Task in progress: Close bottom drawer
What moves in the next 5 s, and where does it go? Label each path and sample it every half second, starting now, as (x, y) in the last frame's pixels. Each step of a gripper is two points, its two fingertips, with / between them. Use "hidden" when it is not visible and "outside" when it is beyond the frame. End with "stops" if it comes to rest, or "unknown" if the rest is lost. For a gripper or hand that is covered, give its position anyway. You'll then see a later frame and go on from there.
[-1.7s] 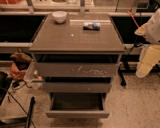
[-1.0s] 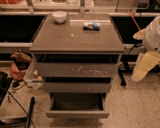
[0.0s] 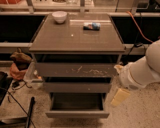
robot gripper with yellow fingers: (113, 105)/(115, 66) (98, 115)/(103, 80) (85, 122)/(92, 92) (77, 126)/(85, 98) (76, 123)/(86, 96) (75, 122)/(84, 97) (78, 121)/(87, 99) (80, 121)/(90, 101) (80, 123)/(90, 105) (79, 126)/(90, 109) (79, 127)/(91, 112)

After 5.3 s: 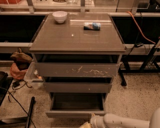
gray drawer: (78, 106) (78, 106) (78, 105) (78, 103) (78, 101) (78, 100) (78, 98) stops
robot gripper with yellow fingers: (80, 127)/(92, 113) (79, 127)/(91, 114) (80, 127)/(91, 112) (80, 125)/(91, 110) (79, 122)/(90, 108) (79, 120)/(90, 105) (79, 116)/(90, 102) (80, 114)/(90, 101) (82, 114)/(93, 102) (88, 113)/(104, 102) (94, 112)/(114, 102)

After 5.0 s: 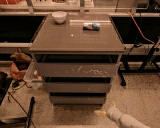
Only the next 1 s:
robot gripper with yellow fingers: (94, 112)/(114, 102) (92, 110)/(114, 98) (85, 111)/(110, 96)

